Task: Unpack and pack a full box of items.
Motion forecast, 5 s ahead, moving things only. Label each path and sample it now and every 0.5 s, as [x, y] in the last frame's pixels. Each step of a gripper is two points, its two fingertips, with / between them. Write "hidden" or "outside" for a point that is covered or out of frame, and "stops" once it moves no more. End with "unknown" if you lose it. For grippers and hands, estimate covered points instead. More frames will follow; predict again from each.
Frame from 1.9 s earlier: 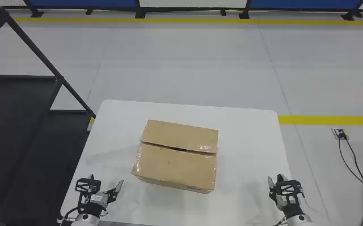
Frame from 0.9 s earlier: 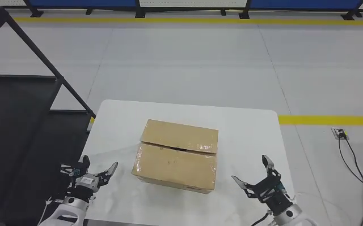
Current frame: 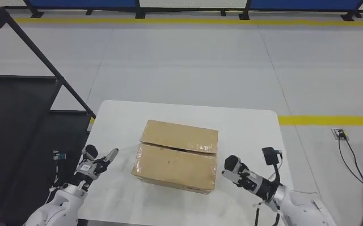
robot's left gripper: [91, 147]/[118, 150] [89, 144]/[114, 144] [89, 144]/[114, 144] [107, 149]/[131, 159] [116, 167]/[137, 190] [116, 167]/[138, 190] [118, 169]/[139, 192] [119, 169]/[140, 192] [118, 170]/[139, 192] [114, 164]/[136, 185] [97, 157]/[126, 165]
robot's right gripper: [223, 173]/[227, 159] [217, 153]/[222, 154] [214, 162]/[214, 160] [228, 201]/[212, 183] [218, 186]/[205, 181] [213, 170]/[203, 174] [207, 138]/[203, 151] [209, 105]/[208, 119] [203, 99]/[211, 115] [206, 97]/[209, 112] [199, 122]/[198, 130]

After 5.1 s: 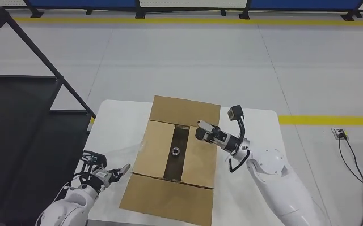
robot's left gripper: [102, 157]/[131, 166] [115, 159]/[143, 171] [112, 161]/[141, 174] [109, 161]/[138, 178] [119, 159]/[150, 178] [99, 156]/[133, 166] [87, 163]/[120, 168] [81, 169]/[114, 168] [64, 162]/[103, 161] [107, 146]/[146, 166] [171, 147]/[198, 162]
robot's right gripper: [199, 122]/[198, 130] [177, 131]/[185, 139] [162, 139]/[178, 145] [161, 130]/[166, 142] [145, 130]/[150, 142] [153, 130]/[153, 138] [193, 120]/[182, 126] [198, 120]/[186, 127] [207, 121]/[193, 127] [240, 125]/[219, 127] [288, 140]/[260, 139]

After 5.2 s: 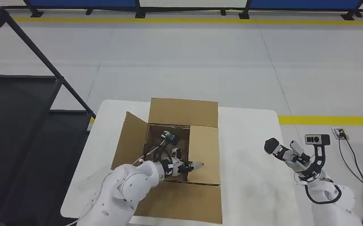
robot's left gripper: [178, 152]/[204, 165] [192, 155]/[217, 168] [215, 153]/[244, 178] [219, 155]/[247, 181] [227, 159]/[256, 185] [228, 157]/[257, 181] [220, 156]/[250, 179] [204, 150]/[235, 176] [129, 153]/[160, 175] [102, 170]/[129, 191] [107, 171]/[132, 192]
robot's right gripper: [295, 142]/[266, 142] [300, 142]/[270, 142] [330, 149]/[294, 144] [333, 149]/[296, 144] [348, 149]/[307, 144] [342, 150]/[302, 144] [336, 144]/[297, 140] [309, 145]/[273, 144] [257, 147]/[241, 149] [241, 147]/[239, 154] [225, 146]/[219, 146]

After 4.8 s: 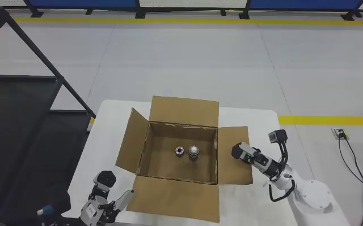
blue spray can: [193, 153] [193, 153] [193, 153] hidden hidden hidden hidden [259, 139] [269, 157] stops
robot's left gripper: [107, 171]/[133, 193] [77, 177]/[95, 192] [67, 181]/[82, 193] [48, 181]/[49, 188] [47, 182]/[44, 190] stops
robot's right gripper: [241, 144]/[234, 148] [188, 140]/[196, 141] [183, 142]/[192, 141] [171, 151]/[201, 141] [177, 153]/[206, 145] [185, 150]/[195, 147] [197, 132]/[207, 132] [272, 138]/[281, 145] [267, 151]/[275, 156] [262, 148]/[279, 161] [258, 120]/[286, 142]

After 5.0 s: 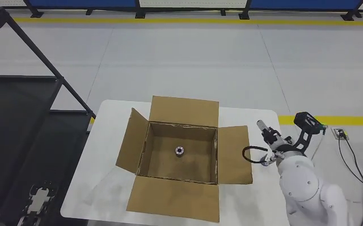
silver metal coupling: [180, 151] hidden hidden hidden hidden [172, 139] [218, 132] [276, 169] [270, 178] stops
robot's right gripper: [258, 120]/[286, 142] [167, 148]/[201, 137] [163, 156]/[192, 146] [165, 155]/[190, 148] [175, 150]/[180, 149] [166, 141]/[172, 140] [206, 129]/[213, 129] [275, 166]/[281, 170] [264, 177]/[270, 181] [265, 176]/[271, 180] [263, 170]/[284, 188]

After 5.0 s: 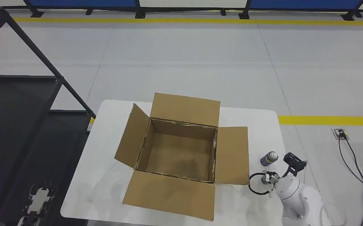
silver metal coupling: [267, 179] [267, 179] [267, 179] [267, 179] [267, 179] [267, 179] [268, 178] [259, 166] [237, 148] [185, 142] [176, 145]
robot's right gripper: [263, 170]/[284, 188] [281, 141]/[300, 166] [268, 142]/[288, 164] [264, 157]/[304, 160] [264, 176]/[301, 177] [255, 182]/[288, 180] [260, 178]/[276, 179] [276, 164]/[284, 165] [217, 146]/[226, 143] [166, 143]/[172, 139] [170, 148]/[176, 145]

